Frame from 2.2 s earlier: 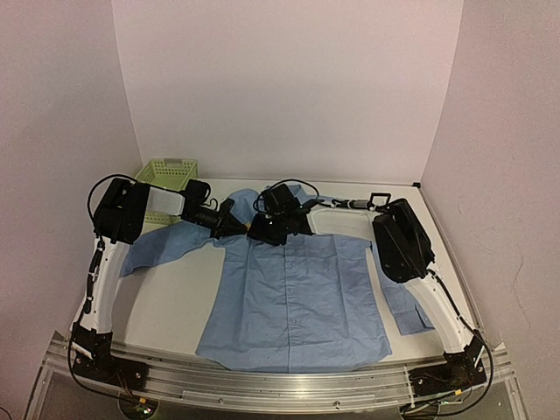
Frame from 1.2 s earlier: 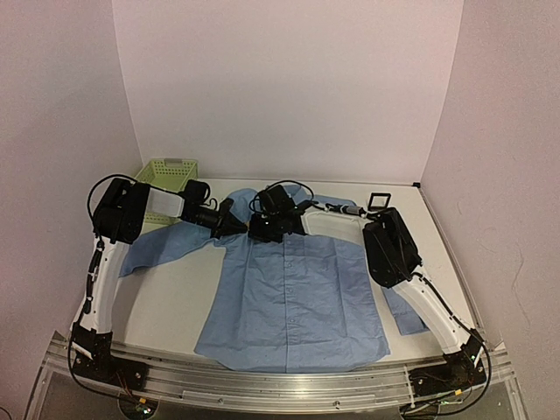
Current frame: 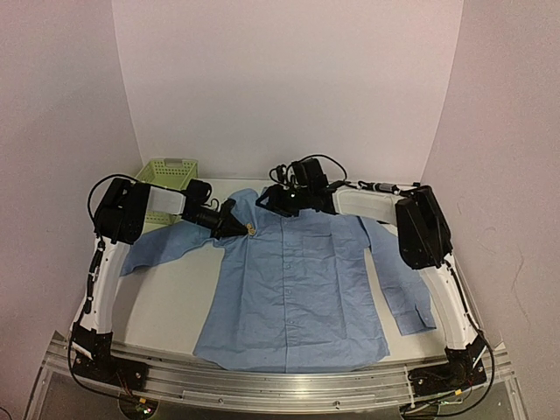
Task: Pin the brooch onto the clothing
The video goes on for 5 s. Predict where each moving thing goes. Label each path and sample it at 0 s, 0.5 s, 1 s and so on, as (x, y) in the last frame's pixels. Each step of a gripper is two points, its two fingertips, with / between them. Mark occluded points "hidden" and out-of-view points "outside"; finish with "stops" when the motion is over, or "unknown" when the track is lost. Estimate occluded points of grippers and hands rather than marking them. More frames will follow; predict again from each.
robot's right gripper: (256, 204)/(266, 208) (257, 228)/(266, 233) (252, 227)/(260, 234) (251, 226)/(258, 233) (253, 226)/(255, 229) (250, 218)/(251, 220) (251, 212)/(253, 215) (273, 224)/(278, 223) (270, 228)/(273, 224) (265, 223)/(266, 218) (265, 225)/(266, 221)

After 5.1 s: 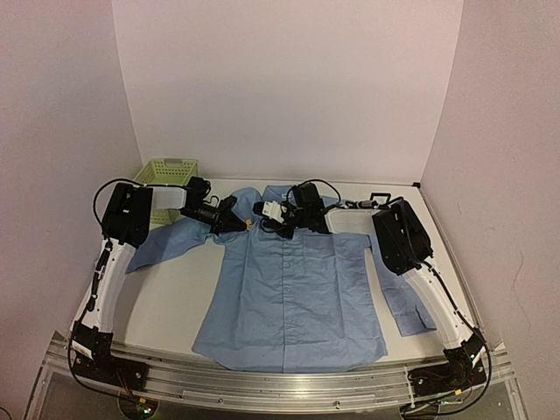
robot's right gripper: (264, 225)/(265, 221) (260, 227)/(261, 224) (258, 231)/(259, 226) (259, 228)/(260, 221) (258, 230)/(260, 219) (256, 227)/(259, 217) (251, 220)/(253, 212) (247, 200)/(251, 193) (263, 219)/(266, 209) (260, 228)/(262, 217) (260, 229)/(262, 218)

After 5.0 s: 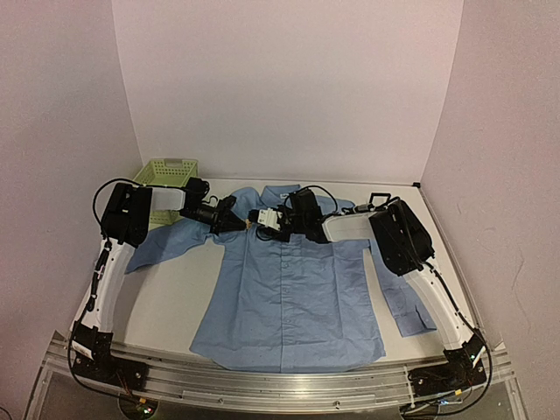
robot's right gripper: (260, 229)/(262, 218) (257, 225)/(258, 218) (254, 224)/(255, 219) (252, 225)/(253, 220) (250, 225)/(250, 223) stops

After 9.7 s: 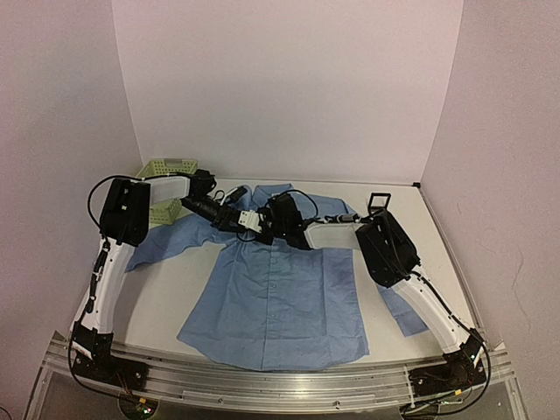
robot's left gripper: (245, 231)/(248, 229) (232, 222)/(235, 219) (233, 217)/(238, 213) (237, 217)/(242, 214) (240, 225)/(243, 223) stops
robot's right gripper: (248, 225)/(248, 225) (247, 226)/(247, 225) (249, 224)/(249, 224) (249, 224)/(249, 224) (249, 224)/(249, 224) (249, 224)/(249, 224) (249, 224)/(249, 224) (250, 226)/(251, 224) (255, 226)/(259, 220) (256, 202)/(266, 199) (248, 219)/(258, 218)

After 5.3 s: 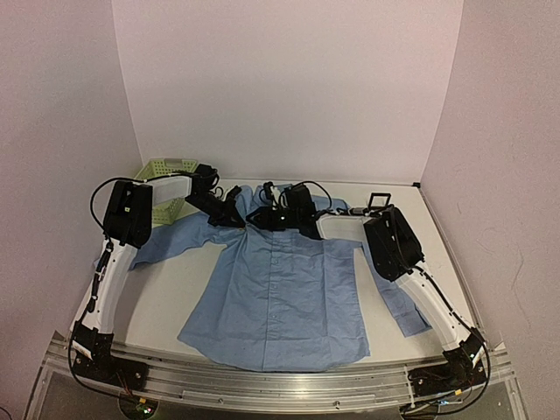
gold brooch: (242, 228) (242, 228) (240, 233) (235, 242) (235, 244) (237, 245) (237, 246) (235, 244) stops
blue button-up shirt: (278, 276) (278, 276) (278, 279) (277, 284) (277, 284) (277, 285) (277, 285) (277, 285) (276, 285) stops
robot's left gripper: (243, 226)/(243, 226) (243, 227)/(243, 227) (242, 228)/(242, 228) (237, 242)/(237, 242) (237, 243)/(237, 243) (236, 242)/(236, 242) (236, 242)/(236, 242) (237, 238)/(238, 237) (219, 229)/(224, 231) (225, 240)/(227, 243) (225, 243)/(225, 243)
robot's right gripper: (248, 219)/(255, 220) (247, 221)/(252, 224) (247, 222)/(252, 226) (239, 234)/(247, 238) (240, 238)/(246, 239) (238, 242)/(245, 242) (240, 243)/(246, 243) (239, 243)/(244, 242) (239, 242)/(244, 242) stops

